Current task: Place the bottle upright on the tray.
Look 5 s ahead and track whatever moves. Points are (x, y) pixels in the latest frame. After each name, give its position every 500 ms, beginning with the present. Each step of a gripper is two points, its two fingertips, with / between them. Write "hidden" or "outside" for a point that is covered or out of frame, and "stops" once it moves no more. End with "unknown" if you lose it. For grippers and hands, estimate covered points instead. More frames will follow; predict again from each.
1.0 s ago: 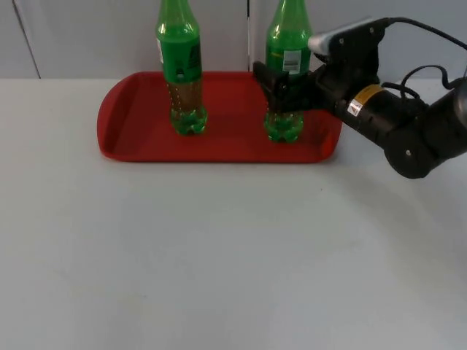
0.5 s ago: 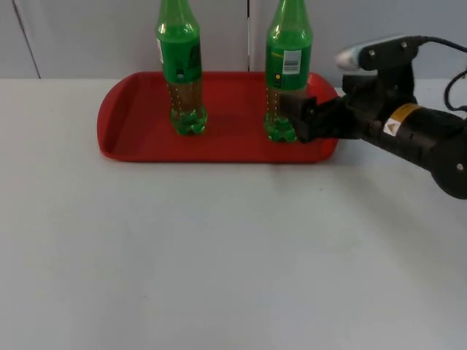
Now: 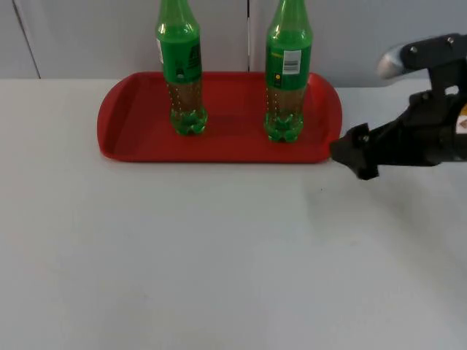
robot's right gripper: (351, 147)/(405, 128) (434, 31)/outside outside outside stops

